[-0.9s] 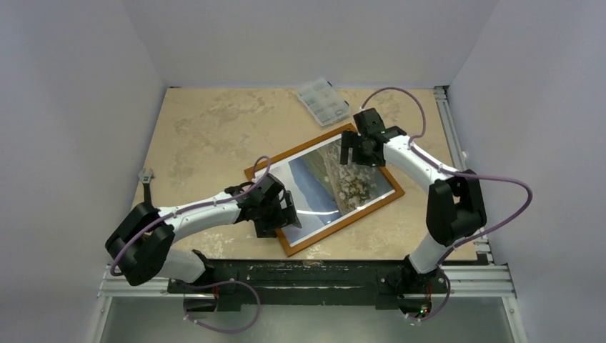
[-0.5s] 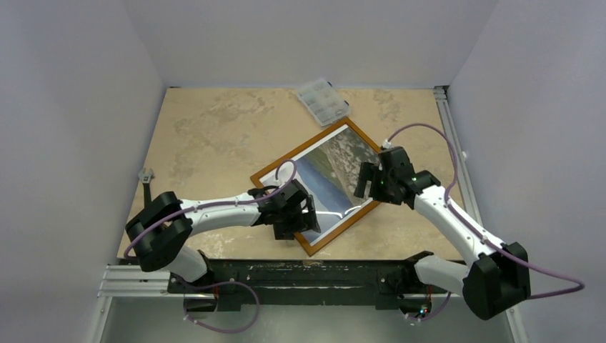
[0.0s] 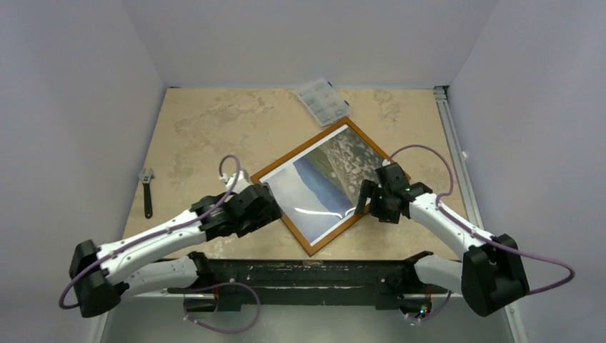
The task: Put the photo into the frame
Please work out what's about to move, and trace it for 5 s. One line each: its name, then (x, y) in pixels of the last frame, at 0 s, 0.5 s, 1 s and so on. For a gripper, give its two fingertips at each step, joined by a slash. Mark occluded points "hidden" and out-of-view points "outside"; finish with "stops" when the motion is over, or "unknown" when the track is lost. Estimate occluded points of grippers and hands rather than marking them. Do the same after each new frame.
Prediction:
wooden picture frame with landscape photo: (329, 181) (329, 181) (327, 186) (319, 197) (308, 199) (307, 194) (307, 194) (311, 191) (319, 184) (323, 182) (324, 182)
robot's left gripper: (255, 225)/(280, 212) (218, 226)/(241, 210) (214, 226)/(239, 211) (214, 226)/(239, 211) (216, 225)/(242, 211) (230, 231)/(256, 219) (238, 232)/(261, 220) (252, 218)/(272, 206) (260, 209)/(281, 199) (269, 216)/(290, 207) (271, 219)/(291, 210)
robot's right gripper: (356, 212)/(377, 218) (355, 207)/(368, 211) (360, 208)/(365, 210) (360, 220)/(365, 221) (353, 204)/(357, 204) (345, 197)/(366, 198) (341, 226)/(360, 230) (335, 223)/(353, 229) (341, 215)/(359, 222) (351, 205)/(371, 210) (352, 203)/(372, 208)

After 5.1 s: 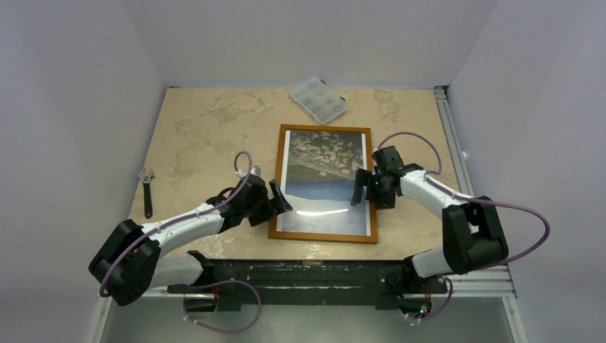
robot's left gripper: (271, 219)/(291, 210) (271, 220)/(290, 211) (261, 228)/(283, 218) (262, 219)/(280, 210) (266, 213)/(282, 208) (260, 201)/(277, 201) (221, 181)/(248, 182) (196, 165)/(224, 162) (197, 159)/(224, 157) stops
robot's right gripper: (352, 203)/(372, 207) (351, 202)/(371, 206) (350, 195)/(372, 199) (350, 196)/(372, 198) (351, 196)/(372, 196) (354, 188)/(374, 185) (368, 171)/(393, 170) (384, 173)/(411, 177) (385, 166)/(412, 169) (394, 153)/(420, 159) (393, 154)/(419, 160)

